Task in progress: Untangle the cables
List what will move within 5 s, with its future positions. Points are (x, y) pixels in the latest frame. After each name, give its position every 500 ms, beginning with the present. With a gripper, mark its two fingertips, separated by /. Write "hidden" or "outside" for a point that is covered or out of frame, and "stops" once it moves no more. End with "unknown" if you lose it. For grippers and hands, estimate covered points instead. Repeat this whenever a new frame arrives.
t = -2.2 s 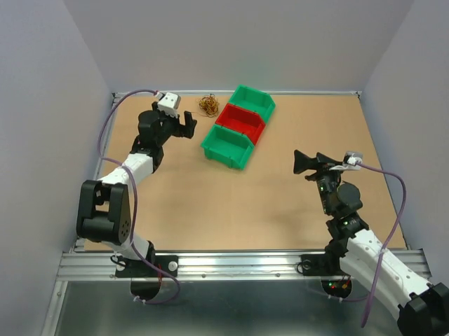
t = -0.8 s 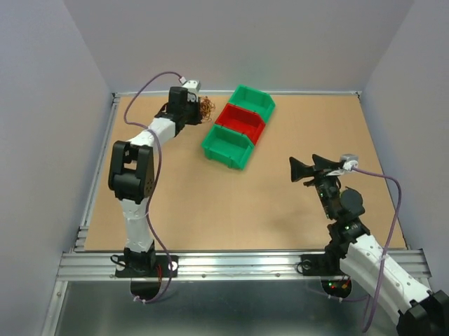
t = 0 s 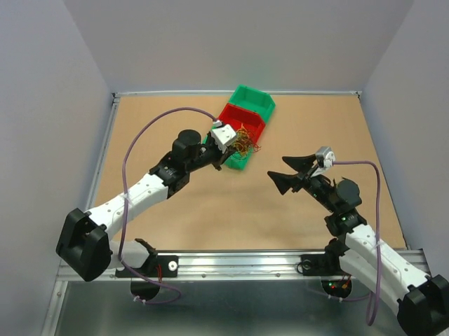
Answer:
tangle of thin wires: (244, 142) (258, 163) (253, 144) (254, 152) (259, 164) (257, 143) (247, 137) (250, 143) (256, 186) (254, 211) (250, 213)
robot's left gripper: (236, 149)/(236, 149) (250, 169)/(250, 169) (241, 150)/(241, 150) (243, 157)/(243, 157) (249, 168)/(249, 168) (227, 138)/(227, 138) (199, 122)/(199, 122) (199, 121)/(199, 121) (252, 169)/(256, 186) (247, 164)/(254, 188) (251, 174)/(253, 182)
robot's right gripper: (268, 171)/(280, 158) (268, 166)/(268, 166) (287, 150)/(287, 150) (265, 172)/(279, 158) (260, 174)/(263, 171) (292, 151)/(292, 151) (331, 159)/(331, 159) (337, 163)/(337, 163) (294, 171)/(294, 171) (272, 181)/(272, 181) (269, 181)/(269, 181)

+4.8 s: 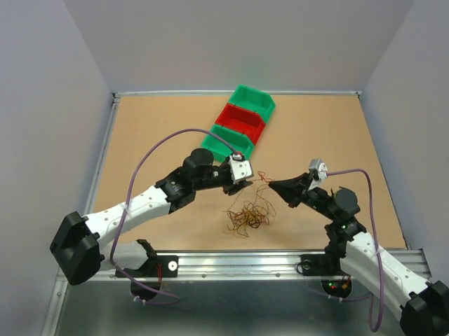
tangle of thin wires: (250, 213) (250, 214) (249, 214) (248, 202) (253, 174) (230, 177) (236, 174) (236, 172) (196, 183) (133, 218) (202, 191)
robot's left gripper: (249, 168)/(253, 183) (253, 178)/(253, 178) (263, 160)/(263, 160) (272, 96)/(272, 96) (231, 29)/(231, 29) (241, 39)/(241, 39) (243, 43)/(243, 43) (226, 12)/(226, 12) outside (163, 12)/(163, 12) (209, 27)/(209, 27)
robot's right gripper: (269, 182)/(269, 182) (268, 181)/(273, 174) (266, 179)/(280, 163) (264, 170)/(271, 165) (269, 162)/(273, 160) (256, 166)/(271, 152) (243, 145)/(253, 127) (226, 148)/(230, 144) (255, 164)/(255, 164) (243, 174)/(254, 160) (228, 155)/(236, 137)

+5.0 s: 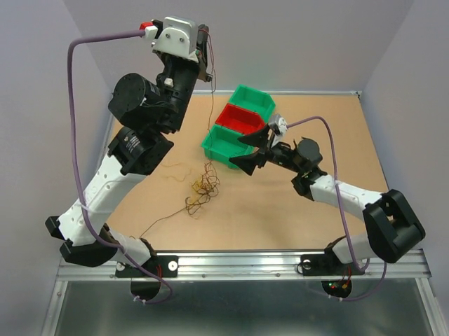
tangle of thin wires: (203, 190) (197, 205) (200, 206) (200, 207) (198, 192) (240, 171) (278, 167) (281, 178) (261, 190) stops
robot's left gripper: (206, 26)/(206, 26) (235, 34)/(235, 34) (233, 49)/(233, 49) (221, 60)/(221, 60) (166, 3)/(166, 3) (93, 1)/(93, 1) (94, 8)/(94, 8) (174, 50)/(174, 50) (219, 81)/(219, 81) (212, 76)/(212, 76) (213, 69)/(213, 69)
robot's right gripper: (229, 157)/(237, 138) (209, 162)/(217, 143) (218, 166)/(228, 146) (199, 174)/(206, 156) (193, 176)/(193, 176) (246, 155)/(246, 155) (291, 149)/(291, 149) (314, 149)/(318, 150) (293, 151)/(311, 155) (280, 156)/(296, 155) (255, 154)/(267, 150)

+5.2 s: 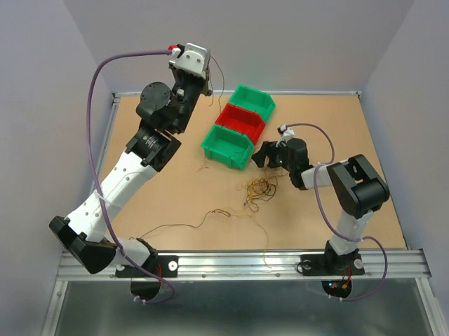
robot's left gripper: (209, 53)/(209, 53) (214, 43)/(214, 43) (231, 51)/(231, 51) (227, 41)/(227, 41) (225, 34)/(225, 34) (227, 39)/(227, 39) (230, 91)/(230, 91) (210, 18)/(210, 18) (220, 28)/(220, 28) (231, 68)/(231, 68) (232, 106)/(232, 106)
robot's right gripper: (251, 156)/(265, 154) (278, 155)/(278, 155) (279, 154)/(292, 155) (277, 155)/(291, 156) (277, 154)/(290, 155) (276, 155)/(290, 156) (276, 157)/(290, 158) (276, 157)/(289, 158) (276, 157)/(289, 157) (275, 157)/(289, 158) (270, 158)/(283, 157)

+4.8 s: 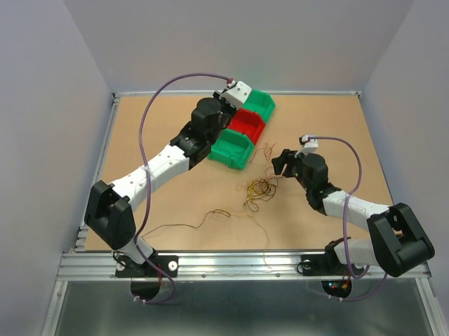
robot's left gripper: (229, 98)/(229, 98) (231, 126)/(231, 126) (224, 122)/(224, 122) (222, 125)/(222, 125) (218, 123)/(218, 123) (217, 132)/(217, 132) (222, 125)/(222, 125) (216, 120)/(216, 120) (213, 121)/(213, 121) stops
robot's right gripper: (272, 158)/(285, 158) (258, 158)/(270, 152) (235, 143)/(248, 127) (232, 124)/(238, 116) (233, 129)/(233, 129) (226, 136)/(226, 136) (227, 143)/(227, 143) (225, 143)/(225, 143) stops

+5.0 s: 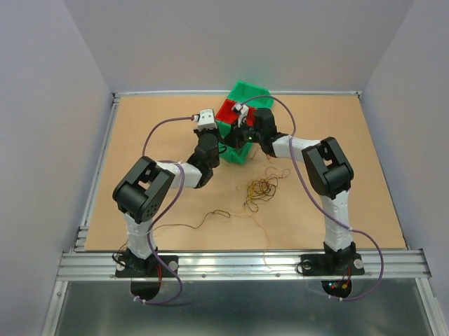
robot's left gripper: (209, 120)/(209, 120) (208, 124)/(208, 124) (211, 112)/(211, 112) (208, 112)/(208, 112) (203, 126)/(203, 126) (214, 118)/(214, 118) (216, 125)/(216, 125) (223, 124)/(223, 124) (223, 135)/(223, 135) (213, 130)/(227, 129) (194, 116)/(217, 114)
robot's right gripper: (223, 142)/(223, 142) (226, 142)/(226, 142) (225, 136)/(225, 136) (225, 132)/(225, 132) (228, 140)/(231, 139) (232, 147)/(239, 143) (239, 144)/(248, 139) (235, 143)/(247, 136) (238, 133)/(238, 133) (234, 133)/(234, 133) (227, 143)/(227, 143)

